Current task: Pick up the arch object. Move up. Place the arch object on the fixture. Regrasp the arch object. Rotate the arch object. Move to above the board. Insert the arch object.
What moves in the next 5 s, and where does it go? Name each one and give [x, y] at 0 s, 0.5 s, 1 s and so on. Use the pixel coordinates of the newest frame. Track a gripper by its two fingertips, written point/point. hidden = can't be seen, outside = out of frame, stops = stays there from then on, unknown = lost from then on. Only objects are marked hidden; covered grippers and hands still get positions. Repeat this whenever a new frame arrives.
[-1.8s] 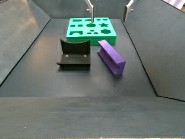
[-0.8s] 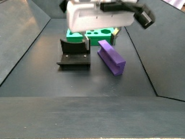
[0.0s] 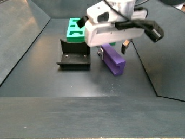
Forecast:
purple arch block: [112, 57] [114, 57] [114, 57] [113, 56] [114, 51] [117, 40] [121, 25] [115, 18] [104, 15] [92, 13] [84, 12]
gripper: [103, 58]/[121, 54] [108, 63]/[115, 61] [108, 62]/[116, 60] [107, 63]/[115, 61] [108, 56]/[116, 54] [109, 48]/[118, 46] [111, 34]/[121, 32] [111, 19]/[122, 18] [97, 17]/[109, 17] [85, 17]/[97, 17] [75, 16]/[87, 17]

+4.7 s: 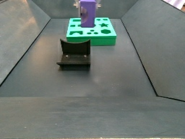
purple arch block: [88, 12] [82, 12] [76, 11] [74, 13] [74, 19] [75, 39] [74, 41] stops
gripper: [81, 17]/[93, 17] [72, 15]/[83, 16] [68, 13]/[79, 14] [68, 12]/[80, 13] [70, 23]/[80, 23] [70, 43]/[80, 42] [70, 47]/[79, 46] [64, 44]/[84, 44] [61, 30]/[83, 29] [58, 13]/[82, 12] outside

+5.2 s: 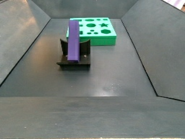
purple arch block: [74, 41] [74, 41] [74, 41] [74, 41] [74, 41] [74, 41] [74, 41] [73, 41] [72, 41] [79, 33] [91, 23]
gripper: outside outside outside outside outside outside [62, 11]/[85, 9] [64, 28]/[85, 26] [71, 35]/[80, 34] [76, 26]/[86, 25] [84, 10]/[96, 10]

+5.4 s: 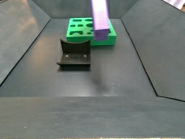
purple arch block: [100, 15] [113, 13] [123, 13] [119, 14] [118, 18] [116, 27] [114, 35] [113, 40] stops
gripper: outside outside outside outside outside [114, 1]/[126, 1] [111, 22]/[121, 22] [109, 32]/[119, 32] [109, 32]/[119, 32] [103, 32]/[125, 32] [104, 16]/[129, 16]

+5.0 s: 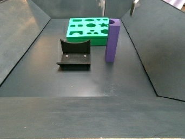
purple arch block: [112, 41] [112, 41] [112, 41] [112, 41] [112, 41] [112, 41] [112, 41] [113, 37] [115, 26] [119, 13] [123, 0]
gripper: [104, 16]/[129, 16] [105, 13]/[131, 16] [107, 12]/[130, 18] [110, 11]/[127, 19] [113, 11]/[123, 20] [116, 11]/[121, 20] [114, 24]/[118, 34] [114, 31]/[116, 36] [117, 18]/[120, 22] [122, 2]/[125, 5] outside

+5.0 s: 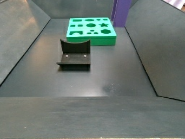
purple arch block: [123, 0] [123, 0] hidden hidden hidden hidden hidden [98, 0] [90, 4] [84, 8] [79, 11]
gripper: outside outside outside outside outside outside outside outside outside [80, 9]/[88, 9] [74, 7]/[83, 7]

